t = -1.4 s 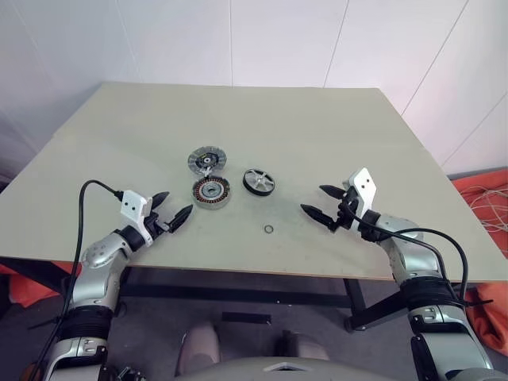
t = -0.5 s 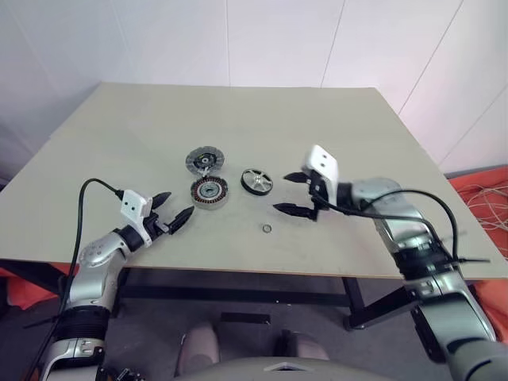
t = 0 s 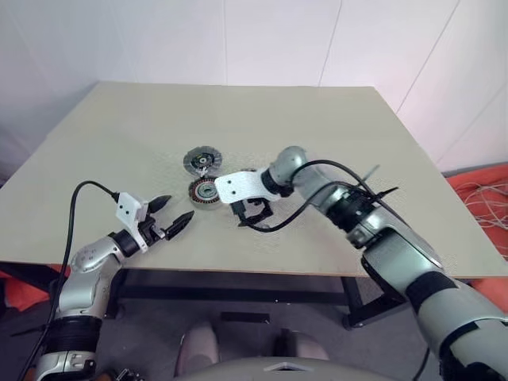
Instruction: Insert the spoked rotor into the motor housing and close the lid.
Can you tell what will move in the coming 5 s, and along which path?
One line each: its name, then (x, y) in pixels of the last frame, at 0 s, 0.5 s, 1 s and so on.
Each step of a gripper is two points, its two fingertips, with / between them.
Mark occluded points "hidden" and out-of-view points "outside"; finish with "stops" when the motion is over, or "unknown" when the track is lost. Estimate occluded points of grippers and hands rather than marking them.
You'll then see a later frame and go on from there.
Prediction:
motor housing with copper coils: (207, 192) hidden hidden hidden (221, 199) (226, 202) stops
round gray motor lid: (202, 160) (204, 162) (206, 164) (208, 165) (216, 169) (222, 171) stops
small metal ring: (265, 228) (264, 228) (263, 228) (263, 228) (263, 228) (264, 228) (264, 228) (264, 228) (264, 228) (264, 228) (259, 218)
right gripper: (237, 198)/(238, 225) (225, 194)/(230, 222) (214, 190)/(221, 219) (207, 187)/(216, 216) (219, 187)/(231, 213) (225, 188)/(238, 215) (233, 190)/(240, 217) (266, 197)/(259, 227) (267, 210)/(255, 235) (267, 219)/(261, 236) (260, 214)/(258, 223)

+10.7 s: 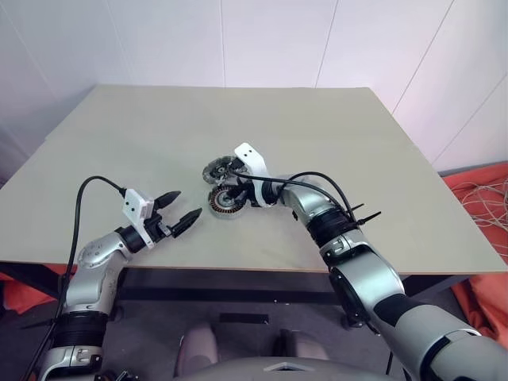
spoked rotor: hidden hidden hidden hidden (252, 181) (252, 181) (252, 181) (252, 180) (251, 178) (246, 180) (240, 183)
right gripper: (227, 191)/(226, 194) (225, 189)/(224, 192) (223, 189)/(221, 191) (225, 194)/(224, 196) (233, 184)/(231, 182) (242, 184)/(240, 181) (271, 193)/(259, 178) (264, 193)/(257, 181) (260, 186)/(257, 179) (257, 187)/(255, 181) (253, 190)/(250, 183)

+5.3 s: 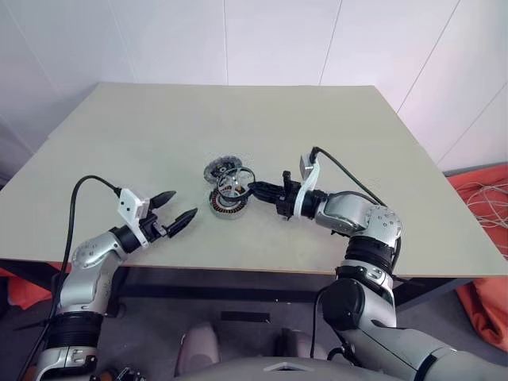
spoked rotor: (236, 184) (228, 191) (217, 195) (216, 190) (218, 191) (222, 194) (225, 194) (226, 196) (227, 197) stops
right gripper: (251, 191)/(248, 185) (242, 197)/(239, 190) (232, 200)/(228, 194) (230, 195)/(226, 189) (232, 195)/(228, 189) (237, 199)/(233, 192) (239, 199)/(235, 193) (242, 200)/(235, 188) (256, 193)/(244, 177) (250, 188)/(248, 187) (225, 183)/(224, 186)

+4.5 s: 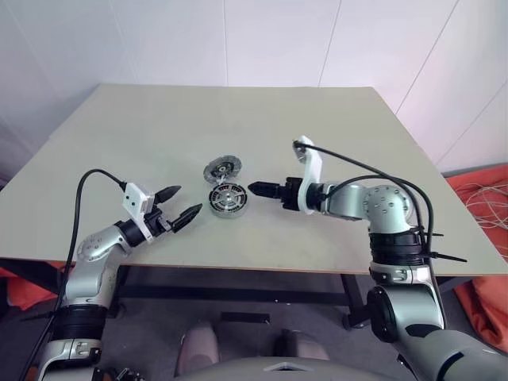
motor housing with copper coils: (228, 201) (230, 201) (231, 201) (227, 201) (225, 201) (223, 202) (223, 201) (229, 198) (240, 198) (235, 203) (235, 206)
round gray motor lid: (223, 169) (225, 169) (226, 169) (221, 169) (219, 169) (217, 170) (219, 169) (237, 167) (256, 167) (246, 171) (252, 174)
spoked rotor: (228, 197) (230, 197) (231, 198) (227, 198) (225, 198) (223, 198) (223, 198) (229, 194) (240, 194) (235, 200) (235, 203)
left gripper: (181, 187)/(202, 204) (180, 190)/(202, 207) (181, 190)/(202, 207) (183, 191)/(203, 209) (182, 194)/(204, 211) (182, 195)/(204, 212) (181, 193)/(204, 210) (183, 191)/(206, 208) (187, 187)/(210, 204) stops
right gripper: (250, 188)/(248, 187) (225, 183)/(224, 186) (229, 195)/(228, 198) (253, 182)/(255, 194) (244, 185)/(258, 204) (237, 188)/(261, 213) (232, 192)/(252, 213) (232, 185)/(246, 208) (238, 188)/(246, 209) (230, 192)/(238, 214) (235, 192)/(249, 217)

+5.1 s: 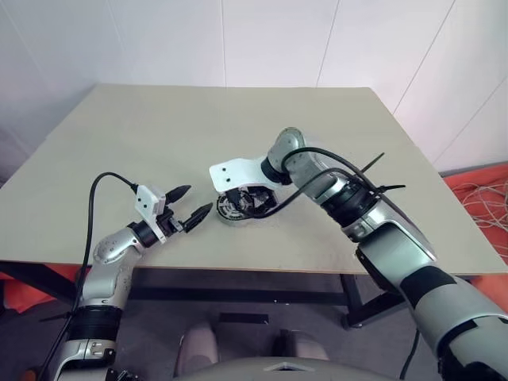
motor housing with copper coils: (236, 206) (236, 206) (236, 206) (236, 207) (235, 208) (237, 206) (239, 205) (243, 204) (246, 206) stops
round gray motor lid: (254, 175) (256, 179) (251, 179) (252, 179) (251, 179) (253, 178) (255, 177) (261, 176) (269, 179) (266, 179) (257, 175)
spoked rotor: (236, 203) (236, 203) (236, 203) (236, 204) (235, 205) (237, 203) (239, 202) (243, 201) (246, 203) stops
right gripper: (237, 192)/(252, 217) (238, 196)/(261, 225) (233, 193)/(254, 224) (236, 191)/(259, 224) (241, 197)/(261, 232) (239, 196)/(256, 228) (237, 195)/(252, 223) (239, 193)/(250, 219) (241, 195)/(251, 221) (239, 196)/(248, 223) (237, 198)/(244, 226)

